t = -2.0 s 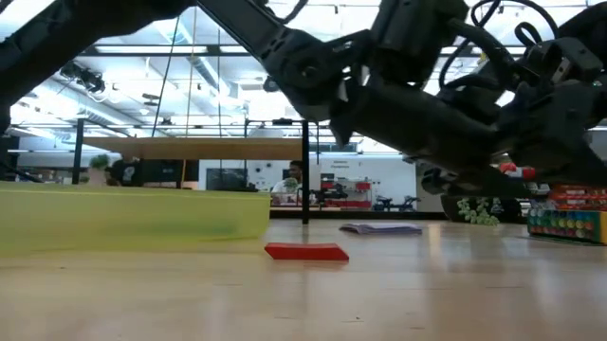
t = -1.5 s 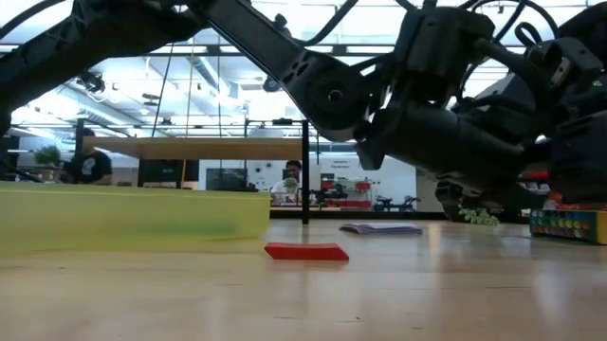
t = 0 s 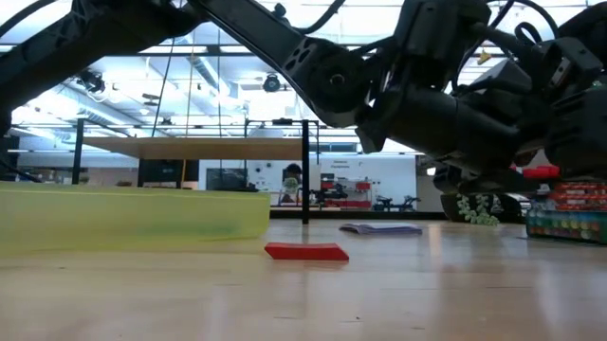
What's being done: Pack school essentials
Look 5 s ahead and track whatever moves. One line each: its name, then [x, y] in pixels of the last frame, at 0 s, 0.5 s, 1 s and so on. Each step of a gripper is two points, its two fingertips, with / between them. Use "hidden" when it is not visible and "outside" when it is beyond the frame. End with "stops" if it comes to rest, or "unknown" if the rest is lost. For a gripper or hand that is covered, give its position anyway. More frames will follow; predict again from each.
yellow and green marker box: [578, 226] [578, 226] [577, 226] [575, 226] [574, 225] [577, 225] [577, 224] [578, 214] [565, 187] [506, 174] [454, 172]
left gripper: [605, 180]/[539, 189] [605, 194]/[534, 199] [605, 215]/[530, 214] [605, 230]/[528, 226] [604, 231]/[530, 228] [605, 240]/[547, 232] [605, 237]/[553, 229] [605, 222]/[554, 214] [585, 178]/[523, 176] [503, 156]/[443, 152] [450, 152]/[403, 149]

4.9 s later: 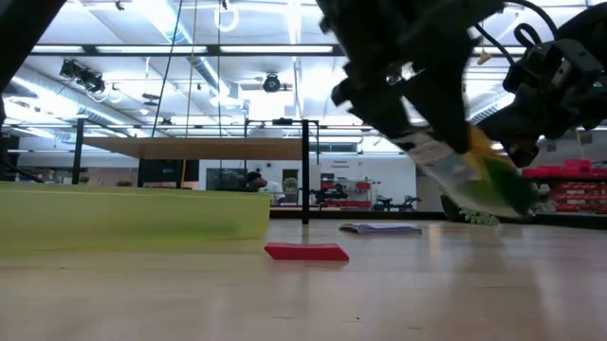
yellow and green marker box: [469, 173] [398, 165] [343, 136] [263, 117] [183, 122] [161, 157] [170, 183] [165, 211] stops
left gripper: [464, 152]/[414, 151] [393, 149]/[359, 144] [337, 124]/[318, 119] [253, 106]/[236, 105] [171, 109]/[155, 110] [149, 142]/[131, 144] [154, 166]/[142, 167] [145, 184]/[167, 178] [198, 181]/[220, 166] [264, 202]/[282, 178] [329, 224]/[343, 190]

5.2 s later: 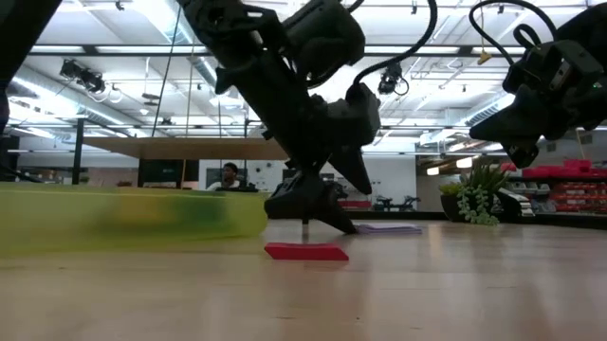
small purple notebook: [380, 228] [380, 228] [383, 228] [387, 224] [391, 218] [384, 208] [333, 178] [282, 149] [181, 152] [149, 171] [150, 187]
left gripper: [356, 233]/[368, 195] [354, 233]/[374, 207] [359, 233]/[372, 214] [367, 224]/[376, 209] [376, 213]/[382, 202] [373, 198]/[377, 190] [324, 167]/[328, 159] [275, 135]/[280, 128] [173, 132]/[177, 125] [140, 155]/[146, 149] [136, 161]/[153, 150]

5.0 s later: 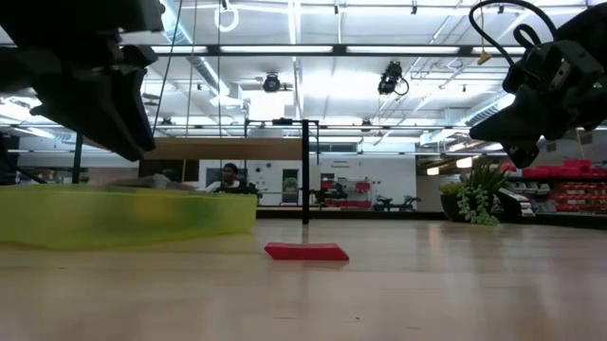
red eraser: [306, 252] [306, 252] [306, 252] [306, 253] [306, 254] [282, 252] [257, 250] [257, 255] stops
left gripper: [136, 161]/[153, 150] [184, 182]/[203, 172] [232, 203]/[254, 194] [269, 232]/[285, 223] [305, 261]/[316, 251] [276, 193]/[283, 185] [246, 125]/[250, 119] [233, 162]/[242, 155] [256, 248]/[275, 238] [251, 265]/[276, 254] [263, 264]/[280, 253]

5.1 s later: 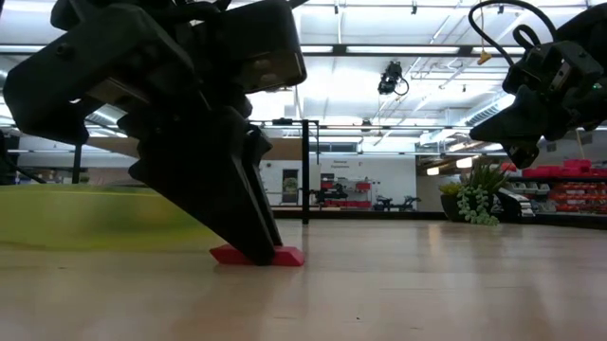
red eraser: [257, 256] [242, 201] [178, 153] [123, 191] [121, 218] stops
left gripper: [266, 264]/[281, 253] [251, 201]/[261, 194] [187, 152]/[194, 148] [133, 173]/[140, 168] [123, 173]/[134, 168] [110, 174]/[126, 168] [113, 174]/[127, 167] [115, 173]/[129, 166] [116, 167]/[128, 161] [101, 146]/[114, 141] [91, 146]/[105, 139]

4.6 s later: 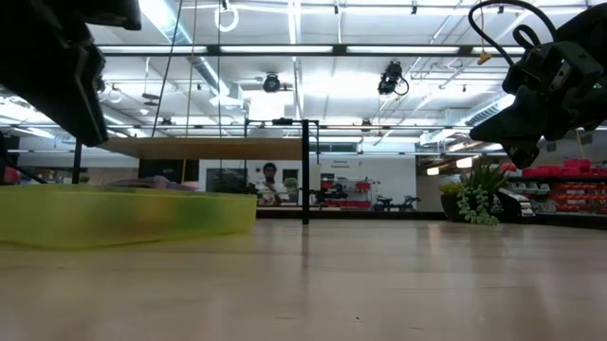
left gripper: [92, 147]/[106, 140] [91, 146]/[105, 139] [89, 146]/[104, 139] [96, 100]/[103, 92] [102, 85]/[108, 78] [110, 67]/[113, 62] [120, 47]/[123, 41] [121, 45]/[124, 39] [122, 43]/[125, 37] [123, 42]/[125, 36] outside

